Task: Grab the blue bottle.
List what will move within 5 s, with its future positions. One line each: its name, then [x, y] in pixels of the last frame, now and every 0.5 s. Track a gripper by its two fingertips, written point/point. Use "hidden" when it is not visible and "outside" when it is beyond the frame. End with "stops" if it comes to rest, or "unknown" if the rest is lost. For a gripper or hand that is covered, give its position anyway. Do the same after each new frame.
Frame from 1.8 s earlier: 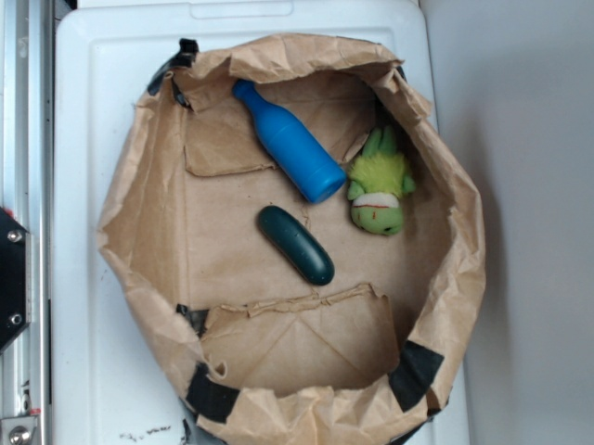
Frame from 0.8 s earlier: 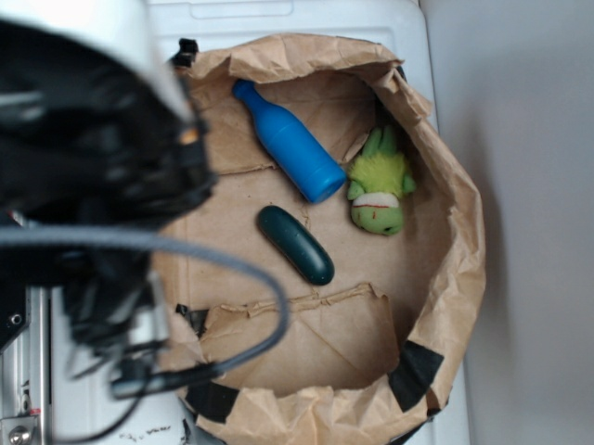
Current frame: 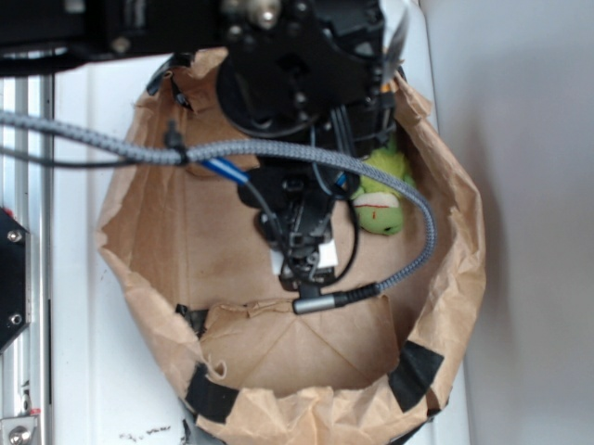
blue plastic bottle: [291, 146] [291, 146] [291, 146] [291, 146] [291, 146] [294, 147] [281, 155] [259, 176] [252, 190] stops
black robot gripper: [274, 144]/[334, 144] [281, 144]/[341, 144] [316, 144]/[376, 148] [347, 141]/[399, 163] [329, 132]/[376, 167] [272, 114]/[316, 152] [233, 110]/[271, 147] [175, 119]/[210, 156] [190, 117]/[228, 155] [233, 111]/[275, 146] [310, 134]/[352, 165]

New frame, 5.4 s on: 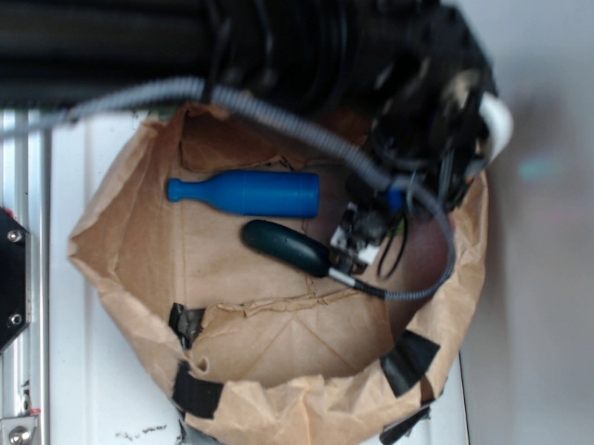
blue plastic bottle: [250, 194] [250, 194] [250, 194] [250, 194] [250, 194] [245, 194] [241, 192] [238, 190] [238, 190] [246, 192] [248, 193]
dark green toy cucumber: [289, 248] [289, 248] [289, 248] [289, 248] [289, 248] [287, 247] [285, 241] [283, 235] [283, 235] [288, 244] [289, 246]
black robot gripper: [376, 159]/[418, 187] [331, 191]/[379, 210] [292, 167]/[343, 181] [246, 135]/[298, 147] [223, 141]/[274, 153] [157, 172]/[202, 180] [114, 161]/[152, 177] [93, 144]/[125, 170] [95, 144]/[122, 174] [167, 161]/[208, 176] [200, 179]/[239, 191]

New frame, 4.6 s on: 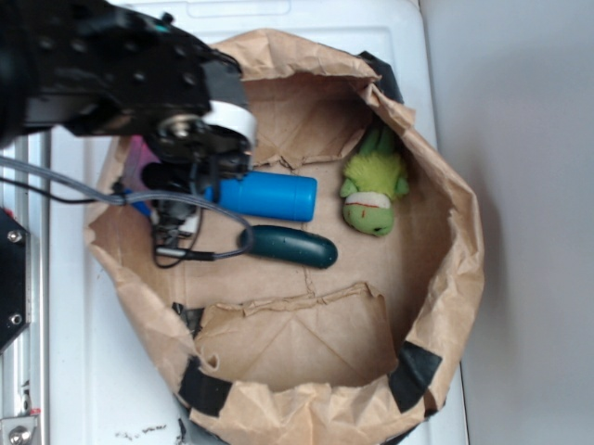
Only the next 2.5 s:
black robot gripper: [181, 165]/[225, 176] [204, 182]/[242, 195] [213, 188]/[247, 201] [218, 187]/[246, 200] [220, 184]/[244, 199] [225, 184]/[249, 197]

